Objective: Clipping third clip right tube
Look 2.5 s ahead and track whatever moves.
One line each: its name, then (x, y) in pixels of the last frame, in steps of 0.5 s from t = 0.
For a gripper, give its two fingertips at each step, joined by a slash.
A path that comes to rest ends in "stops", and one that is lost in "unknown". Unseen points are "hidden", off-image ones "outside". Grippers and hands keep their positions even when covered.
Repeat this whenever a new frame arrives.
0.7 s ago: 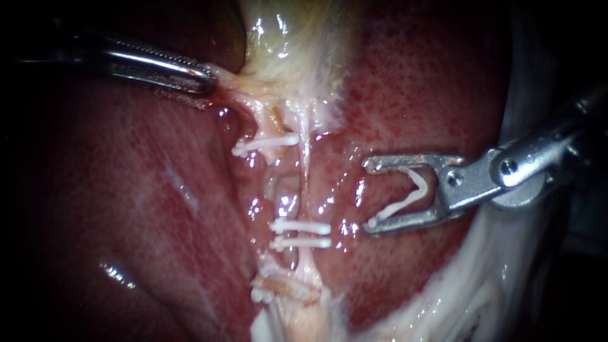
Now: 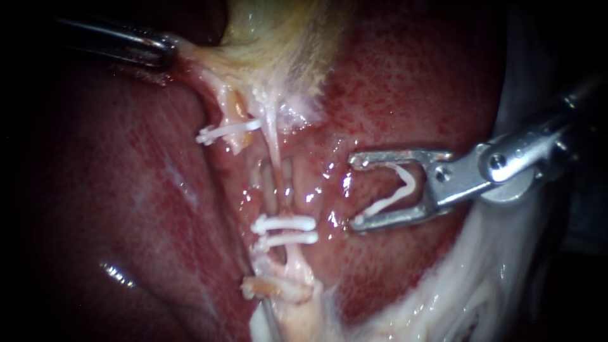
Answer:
white surgical clip: (388, 187) (328, 178) (296, 178) (287, 175) stops
right gripper: (351, 160)/(351, 224) (294, 154)/(290, 211) (261, 156)/(258, 207) (248, 156)/(246, 205) (248, 153)/(247, 198) (247, 155)/(248, 197)

